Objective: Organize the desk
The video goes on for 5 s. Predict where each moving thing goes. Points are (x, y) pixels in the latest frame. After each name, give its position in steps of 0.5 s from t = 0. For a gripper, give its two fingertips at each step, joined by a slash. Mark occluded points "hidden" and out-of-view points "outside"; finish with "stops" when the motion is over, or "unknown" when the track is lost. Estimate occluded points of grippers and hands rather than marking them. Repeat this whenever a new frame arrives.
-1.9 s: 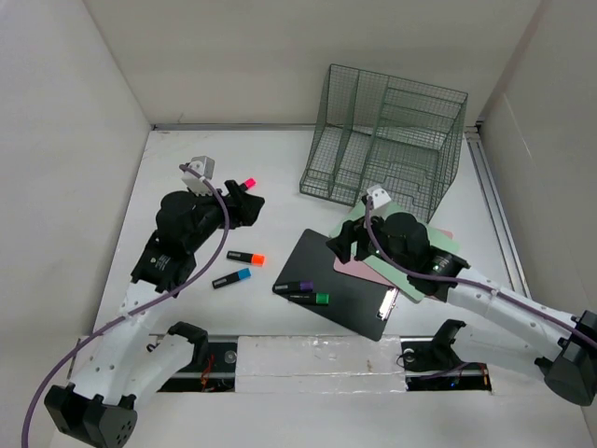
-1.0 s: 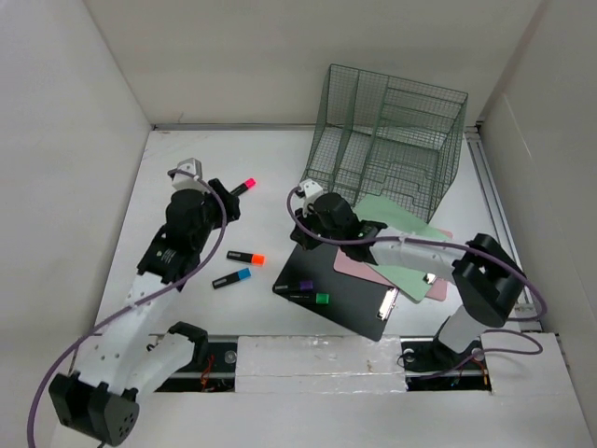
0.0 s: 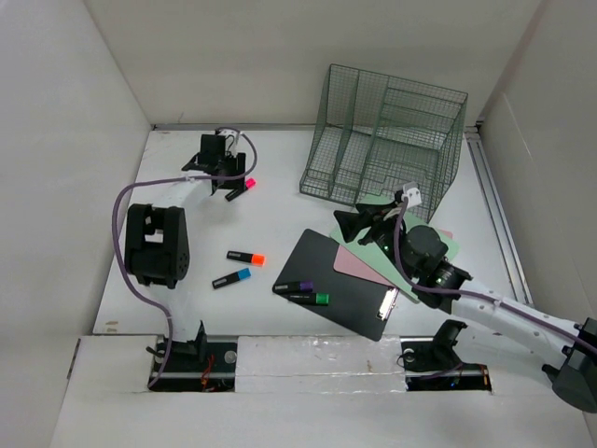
pink highlighter: (241, 189) (241, 189) (240, 190) (261, 172) (299, 140) (329, 133) (341, 146) (343, 187) stops
robot's left gripper: (225, 182)/(242, 184) (233, 179)/(251, 184) (237, 189)/(248, 192) (242, 186)/(247, 187) (307, 143)/(312, 143) (329, 131)/(333, 131) (334, 128)/(348, 129) (323, 126)/(338, 128) (313, 179)/(321, 179) (293, 206)/(302, 206) (273, 215)/(282, 215)
robot's right gripper: (335, 210)/(355, 204) (335, 210)/(357, 203) (336, 209)/(357, 203) (333, 211)/(354, 205) (338, 208)/(357, 205) (353, 198)/(372, 198) (351, 200)/(370, 200) (355, 203)/(356, 203) (347, 206)/(347, 206) (323, 249)/(342, 242) (301, 289)/(321, 274)

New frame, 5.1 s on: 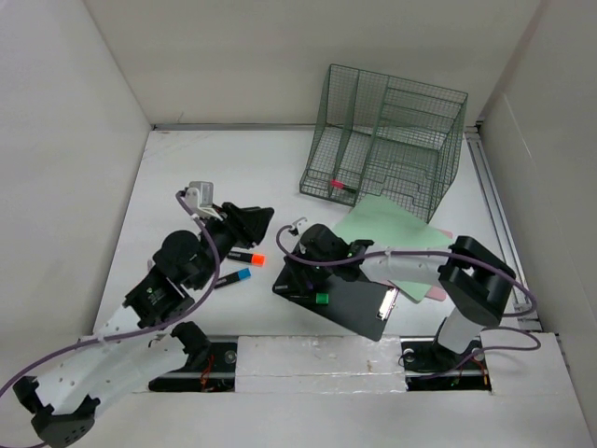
purple highlighter: (293, 287) (288, 289) (284, 285) (290, 274) (291, 268) (306, 185) (326, 126) (329, 130) (324, 141) stops
robot's left gripper: (260, 207)/(270, 208) (214, 202)/(234, 203) (215, 207)/(237, 207) (215, 207)/(238, 206) (215, 206)/(239, 206) (216, 206)/(241, 206) (213, 206)/(237, 207) (213, 207)/(238, 208) (213, 207)/(238, 208) (214, 208)/(239, 208) (218, 208)/(243, 208)
robot's right gripper: (294, 283)/(314, 269) (286, 288)/(304, 273) (281, 283)/(293, 272) (284, 273)/(297, 263) (288, 269)/(294, 265) (311, 166)/(319, 166) (331, 113)/(338, 115) (329, 118)/(342, 125) (324, 146)/(328, 147) (311, 261)/(330, 252) (307, 304)/(326, 285)

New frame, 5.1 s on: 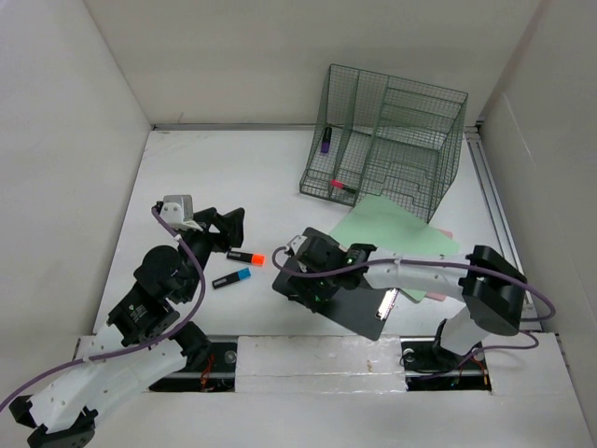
green highlighter: (308, 297) (308, 295) (308, 293) hidden hidden (320, 159) (319, 161) (319, 161) (319, 161) (319, 161) hidden
orange highlighter: (245, 258) (245, 258) (245, 258) (245, 258) (245, 258) (245, 258) (245, 258) (245, 258) (249, 252) (262, 239) (272, 234)
robot's left gripper: (218, 207)/(243, 208) (218, 207)/(243, 208) (218, 207)/(243, 207) (219, 207)/(244, 208) (220, 207)/(245, 209) (220, 207)/(245, 209) (218, 207)/(243, 208) (201, 206)/(226, 204) (171, 214)/(195, 204) (175, 212)/(200, 203) (186, 210)/(212, 203)
robot's right gripper: (307, 304)/(326, 284) (311, 304)/(321, 291) (306, 284)/(312, 278) (315, 155)/(324, 155) (325, 138)/(333, 140) (325, 141)/(333, 143) (251, 232)/(268, 221) (246, 253)/(259, 239) (252, 258)/(258, 250) (274, 233)/(276, 232) (303, 163)/(309, 162)

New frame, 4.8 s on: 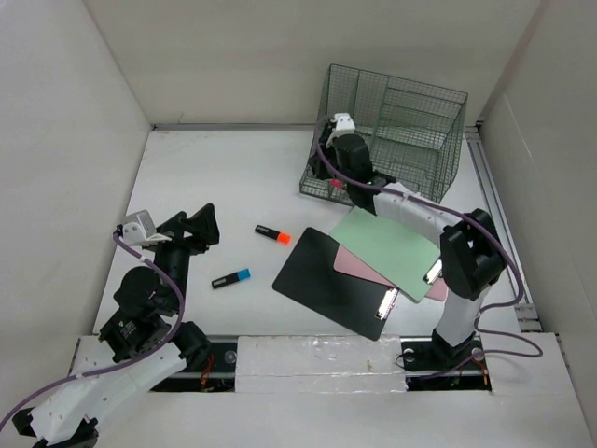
orange highlighter: (272, 234) (272, 234) (270, 230) (273, 223) (312, 139) (315, 141) hidden hidden (323, 157) stops
robot's left gripper: (186, 210)/(211, 203) (188, 210)/(214, 204) (189, 209)/(216, 204) (191, 209)/(217, 204) (192, 209)/(219, 204) (191, 209)/(217, 205) (191, 209)/(217, 205) (191, 209)/(217, 205) (194, 208)/(220, 204) (192, 209)/(219, 203) (172, 212)/(197, 202)
robot's right gripper: (308, 161)/(311, 161) (266, 237)/(283, 224) (275, 236)/(288, 225) (280, 232)/(286, 228) (311, 155)/(318, 156) (314, 149)/(321, 153) (319, 142)/(330, 150) (319, 151)/(321, 152) (252, 248)/(266, 234) (240, 276)/(249, 251) (238, 280)/(242, 268)

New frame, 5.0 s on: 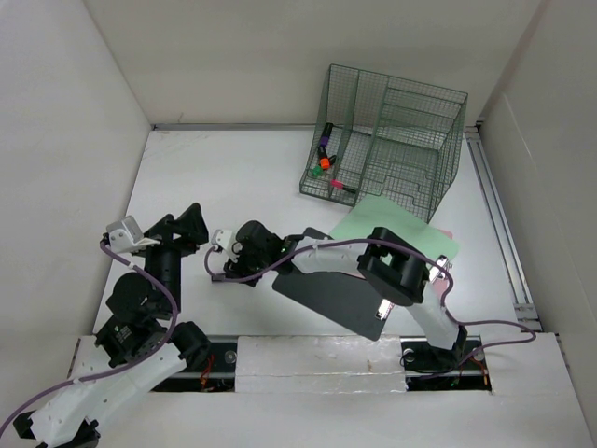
blue highlighter: (230, 277) (245, 254) (284, 184) (321, 134) hidden hidden (340, 142) stops
robot's left gripper: (172, 212)/(197, 202) (175, 212)/(200, 203) (201, 208)/(227, 205) (201, 208)/(227, 206) (201, 208)/(227, 206) (208, 208)/(235, 206) (246, 208)/(271, 209) (320, 235)/(340, 238) (387, 272)/(407, 283) (431, 261)/(447, 277) (431, 263)/(443, 277)
robot's right gripper: (238, 280)/(242, 268) (253, 263)/(257, 257) (301, 152)/(309, 153) (318, 134)/(326, 137) (319, 131)/(333, 138) (315, 141)/(315, 141) (340, 142)/(343, 143) (383, 152)/(405, 157) (424, 168)/(445, 174) (448, 172)/(460, 176) (438, 174)/(451, 177)

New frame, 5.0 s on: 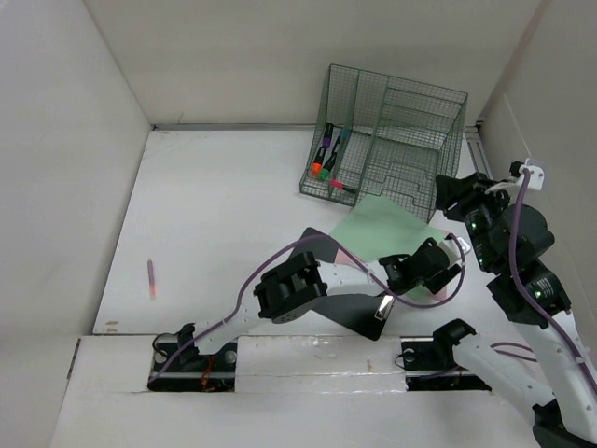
green clipboard: (394, 245) (394, 243) (390, 244) (382, 244) (369, 251) (368, 251) (368, 251) (368, 251) (362, 252) (349, 250) (326, 250)
robot's left gripper: (430, 263)/(443, 277) (435, 268)/(441, 274) (425, 273)/(430, 280) (411, 265)/(416, 271) (379, 250)/(381, 251) (356, 275)/(371, 291) (383, 286)/(395, 304) (389, 287)/(396, 297) (388, 287)/(392, 294) (370, 276)/(376, 282) (358, 273)/(364, 279)
robot's right gripper: (439, 174)/(452, 177) (447, 175)/(460, 178) (461, 177)/(479, 181) (443, 195)/(464, 199) (413, 217)/(443, 224) (400, 238)/(422, 246) (399, 226)/(420, 233) (397, 226)/(418, 232) (399, 225)/(421, 230) (393, 230)/(422, 237) (375, 250)/(402, 256)

